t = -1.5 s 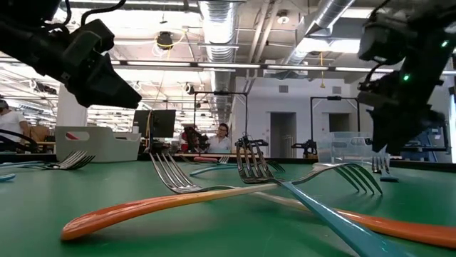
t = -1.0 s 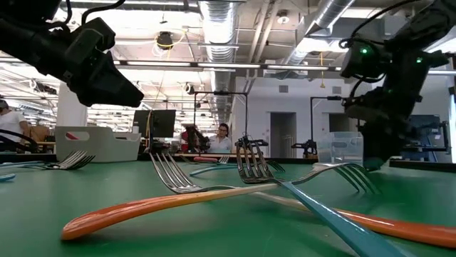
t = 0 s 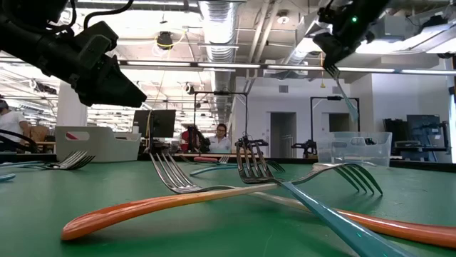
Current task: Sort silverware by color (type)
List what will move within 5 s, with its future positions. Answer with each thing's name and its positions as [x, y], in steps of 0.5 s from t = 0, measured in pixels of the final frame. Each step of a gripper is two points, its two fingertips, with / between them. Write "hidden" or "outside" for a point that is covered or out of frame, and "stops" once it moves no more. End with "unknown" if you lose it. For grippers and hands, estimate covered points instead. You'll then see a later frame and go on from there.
blue-handled fork: [343, 93] [348, 126] [354, 158] stops
blue-handled fork: [235, 168] [235, 168] [235, 168] [235, 168] [235, 168] [248, 156] [286, 128] [328, 112] [338, 132] [349, 151] [353, 159]
robot's left gripper: [141, 104]/[145, 99] [141, 105]/[146, 100] [141, 106]/[145, 100] [147, 97]/[147, 88] [147, 98]/[148, 91] [144, 105]/[145, 99] [141, 122]/[144, 119] [137, 127]/[140, 124] [137, 121]/[139, 115] [79, 139]/[84, 136] [118, 119]/[124, 114]
robot's right gripper: [323, 67]/[323, 67] [329, 92]/[329, 92] [328, 126]/[332, 123] [277, 110]/[280, 113] [256, 144]/[254, 143] [263, 177]/[261, 175] [281, 119]/[281, 119] [340, 125]/[341, 125] [333, 134]/[343, 132] [273, 97]/[281, 103] [241, 126]/[248, 129]

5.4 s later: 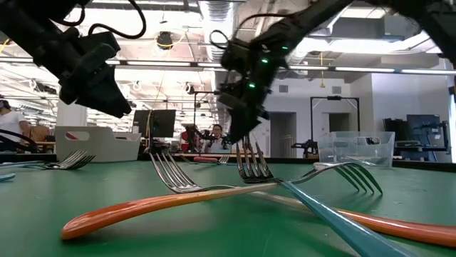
blue-handled fork: [198, 161] [198, 161] [198, 161] [198, 161] [198, 161] [198, 161] [198, 161] [193, 147] [180, 112] [197, 75] [204, 71]
red-handled fork: [211, 160] [211, 160] [211, 160] [211, 160] [211, 160] [211, 160] [211, 160] [217, 160] [227, 160] [235, 162] [235, 162]
robot's left gripper: [123, 116]/[130, 112] [121, 118]/[127, 115] [122, 117]/[129, 113] [137, 109]/[143, 105] [181, 116]/[185, 114] [198, 157]/[198, 159] [204, 163]/[203, 165] [197, 167]/[197, 167] [181, 110]/[181, 110] [207, 75]/[207, 75] [216, 56]/[216, 56]
robot's right gripper: [228, 140]/[234, 141] [237, 159]/[242, 157] [247, 159]/[248, 158] [266, 163]/[266, 162] [266, 125]/[266, 126] [272, 121]/[272, 121] [281, 121]/[281, 121] [279, 120]/[279, 120] [271, 106]/[274, 108] [235, 70]/[244, 78] [224, 45]/[233, 56]

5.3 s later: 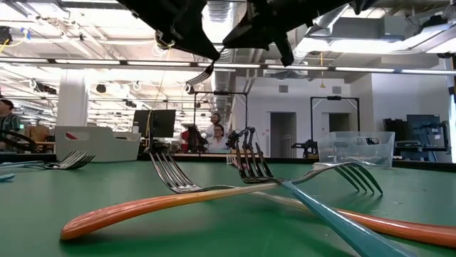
blue-handled fork: [208, 69] [306, 74] [353, 123] [354, 157] stops
red-handled fork: [235, 162] [235, 162] [235, 162] [235, 162] [235, 162] [235, 162] [235, 162] [235, 162] [230, 163] [212, 144] [190, 97]
robot's left gripper: [217, 57]/[218, 57] [193, 90]/[196, 91] [185, 101]/[188, 102] [153, 103]/[155, 105] [96, 130]/[99, 132] [98, 138]/[103, 139] [121, 132]/[126, 132] [120, 130]/[125, 130] [113, 133]/[118, 133] [114, 131]/[119, 131] [146, 104]/[150, 104]
robot's right gripper: [227, 49]/[227, 49] [303, 79]/[303, 79] [349, 119]/[350, 119] [325, 119]/[335, 116] [278, 82]/[287, 87] [258, 96]/[269, 104] [244, 149]/[258, 151] [227, 154]/[242, 156] [231, 172]/[242, 172] [232, 163]/[235, 163] [193, 96]/[196, 96]

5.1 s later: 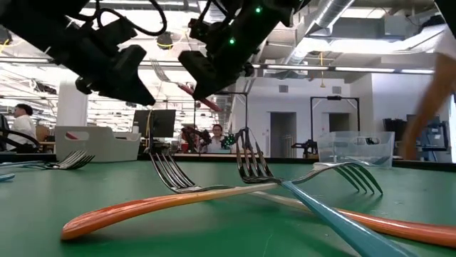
red-handled fork: [185, 88] [182, 81] [176, 56] [185, 52] [184, 53] [167, 61] [151, 70] [118, 97] [98, 116] hidden hidden
robot's left gripper: [148, 103]/[153, 102] [149, 80]/[159, 75] [166, 65]/[177, 54] [165, 71]/[172, 64] [176, 48]/[182, 40] [178, 36]/[181, 33] [168, 47]/[168, 47] [117, 90]/[117, 90] [103, 118]/[106, 119] [120, 98]/[126, 95] [86, 115]/[89, 112]
robot's right gripper: [195, 96]/[198, 96] [191, 88]/[194, 87] [178, 70]/[183, 70] [183, 64]/[188, 64] [188, 63]/[193, 64] [188, 66]/[193, 66] [189, 69]/[195, 70] [187, 72]/[198, 75] [188, 81]/[199, 84] [239, 122]/[245, 122] [256, 122]/[262, 122]

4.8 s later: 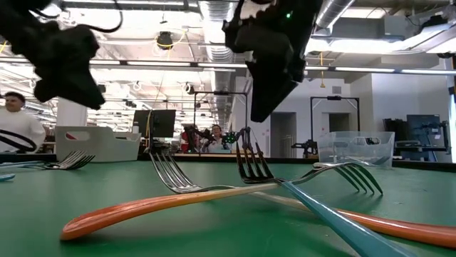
blue-handled fork: [37, 163] [37, 163] [34, 164] [33, 165] [33, 165] [32, 165] [31, 166] [30, 166] [25, 163] stops
robot's left gripper: [100, 108]/[103, 103] [52, 149]/[53, 147] [15, 163]/[16, 163] [30, 147]/[31, 147] [28, 145]/[28, 144] [31, 151]/[32, 152] [17, 166]/[18, 169] [6, 155]/[8, 158] outside/[4, 159] outside [2, 165]/[2, 166]
robot's right gripper: [254, 122]/[259, 122] [283, 128]/[286, 126] [318, 116]/[320, 111] [319, 114]/[321, 109] [323, 107]/[325, 103] [307, 150]/[311, 147] [307, 149]/[309, 146] [314, 149]/[316, 145] [311, 105]/[314, 105] [310, 105]/[313, 105] [298, 102]/[304, 102]

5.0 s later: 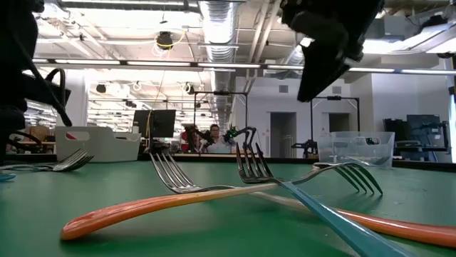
blue-handled fork: [25, 165] [93, 98] [129, 75] [158, 61] [171, 60] [201, 69] [266, 98] [330, 127] [360, 156] stops
robot's left gripper: [2, 165]/[2, 166] [104, 98]/[104, 98] [137, 72]/[137, 72] [173, 52]/[173, 52] [187, 34]/[187, 34] [185, 53]/[186, 52] [153, 97]/[156, 97] [138, 111]/[140, 112] [97, 123]/[99, 125] [59, 103]/[58, 99] [49, 109]/[47, 106]
robot's right gripper: [298, 102]/[304, 102] [195, 79]/[205, 89] [171, 22]/[185, 46] [167, 5]/[182, 31] [172, 13]/[179, 24] [199, 39]/[205, 44] [296, 86]/[302, 86] [329, 115]/[335, 113] [328, 110]/[341, 106] [311, 68]/[323, 74] [363, 40]/[367, 61]

